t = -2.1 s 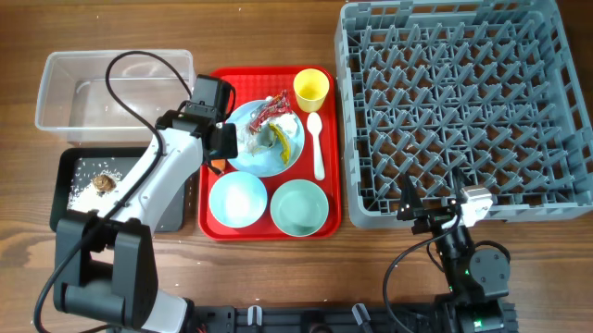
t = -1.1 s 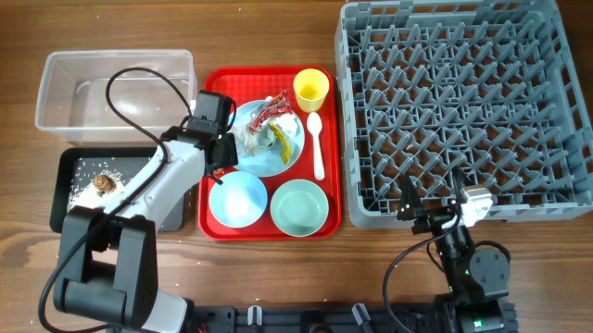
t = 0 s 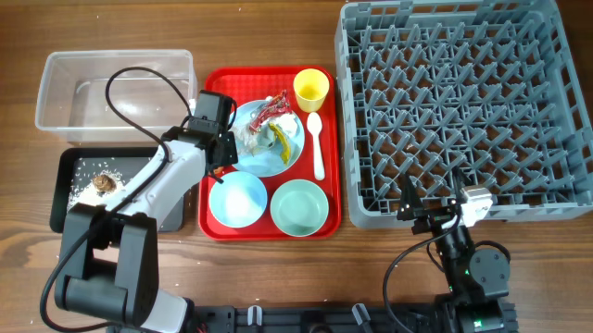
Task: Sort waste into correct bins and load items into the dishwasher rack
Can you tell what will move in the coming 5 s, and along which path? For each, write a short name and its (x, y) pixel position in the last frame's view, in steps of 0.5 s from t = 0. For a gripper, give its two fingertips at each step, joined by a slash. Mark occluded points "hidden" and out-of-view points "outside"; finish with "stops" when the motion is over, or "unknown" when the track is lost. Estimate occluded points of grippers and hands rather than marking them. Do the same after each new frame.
robot's left gripper: (208, 152)/(219, 151) (207, 153)/(220, 152) (205, 156)/(221, 154) (203, 160)/(222, 158) (202, 159)/(224, 157) (204, 158)/(223, 156) (210, 159)/(223, 158) (209, 158)/(220, 157) (194, 151)/(206, 149) (169, 175)/(182, 169) (112, 192)/(121, 181)

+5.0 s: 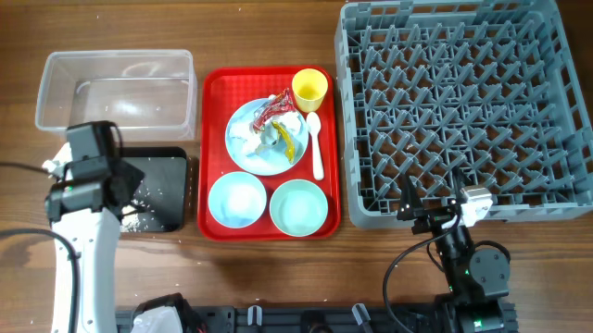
yellow wrapper: (283, 140) (283, 140) (283, 140) (283, 140) (283, 140) hidden (277, 116) (238, 95) hidden (144, 119) (155, 119)
robot's left gripper: (112, 192)/(121, 181) (118, 216)/(123, 203) (118, 218)/(127, 193) (126, 177)/(137, 157) (214, 139)/(235, 131) (272, 130)/(296, 131) (280, 134)/(282, 134) (260, 96)/(261, 96) (147, 94)/(150, 92) (134, 102)/(139, 98) (125, 101)/(145, 87)

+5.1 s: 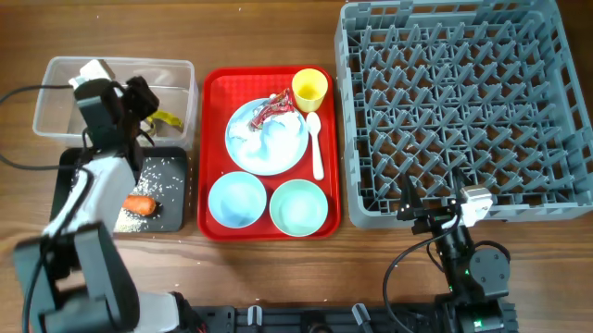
crumpled white paper: (247, 139) (247, 139) hidden hidden hidden hidden hidden hidden (133, 80) (124, 98) (115, 117)
robot's left gripper: (123, 93)/(143, 79) (199, 100)/(223, 95) (233, 140)/(259, 137) (234, 141)/(261, 137) (230, 136)/(255, 132) (241, 136)/(247, 135) (239, 126)/(239, 126) (190, 88)/(192, 87) (108, 99)/(111, 97) (96, 111)/(104, 104) (86, 111)/(110, 90)

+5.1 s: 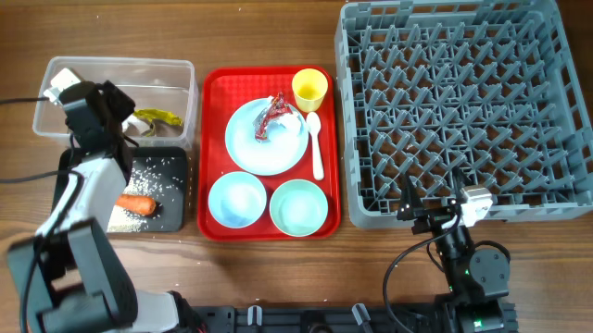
red wrapper: (272, 114) (272, 114) (272, 114) (272, 114) (272, 114) (277, 117) (280, 105) (201, 69) (109, 63) hidden hidden
robot's left gripper: (88, 106)/(111, 86) (143, 65)/(187, 50) (240, 110)/(275, 115) (239, 127)/(277, 140) (242, 133)/(274, 143) (257, 133)/(261, 135) (255, 119)/(255, 119) (185, 92)/(185, 92) (87, 96)/(87, 95) (85, 104)/(106, 86) (93, 79)/(113, 65)

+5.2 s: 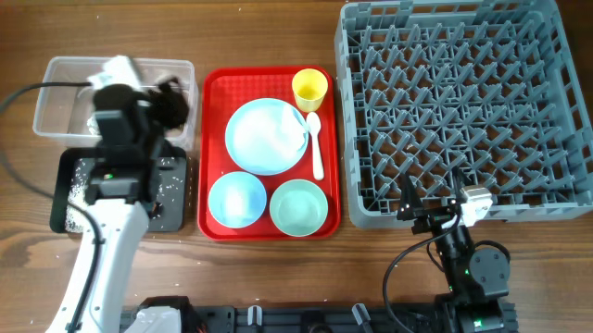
small white napkin: (292, 128) (292, 128) (290, 117) (287, 106) (269, 88) (151, 75) (102, 79) hidden (113, 93) stops
robot's left gripper: (163, 94)/(185, 85) (272, 138)/(294, 135) (282, 136)/(304, 132) (294, 130)/(294, 130) (278, 102)/(278, 102) (144, 83)/(144, 83) (113, 87)/(115, 86) (103, 84)/(121, 67) (188, 119)/(218, 103) (255, 165)/(288, 160) (262, 146)/(289, 145)

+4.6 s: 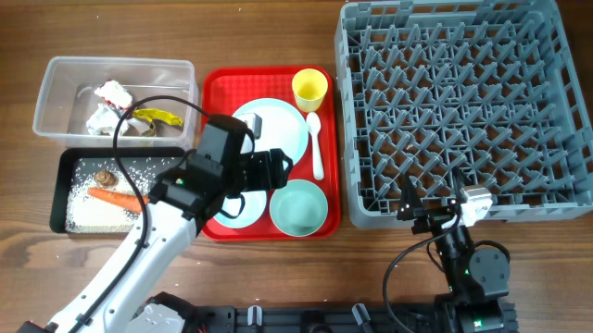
yellow cup: (310, 90) (310, 90) (310, 90) (310, 90) (303, 87) (274, 70) (264, 74) (258, 84) (268, 90) (277, 93) (289, 94)
robot's left gripper: (257, 166)/(290, 163) (267, 129)/(294, 127) (290, 75)/(310, 71) (287, 88)/(302, 85) (290, 92)/(295, 91) (276, 82)/(276, 82) (221, 78)/(222, 78) (241, 84)/(241, 84) (256, 92)/(256, 92) (261, 87)/(261, 87) (279, 92)/(279, 92)
robot's right gripper: (405, 175)/(452, 168) (409, 174)/(456, 168) (409, 173)/(456, 168) (409, 173)/(456, 168) (409, 173)/(456, 168) (409, 173)/(456, 168) (409, 173)/(456, 168) (375, 198)/(407, 177) (346, 168)/(367, 149) (342, 149)/(341, 115) (321, 158)/(314, 113)

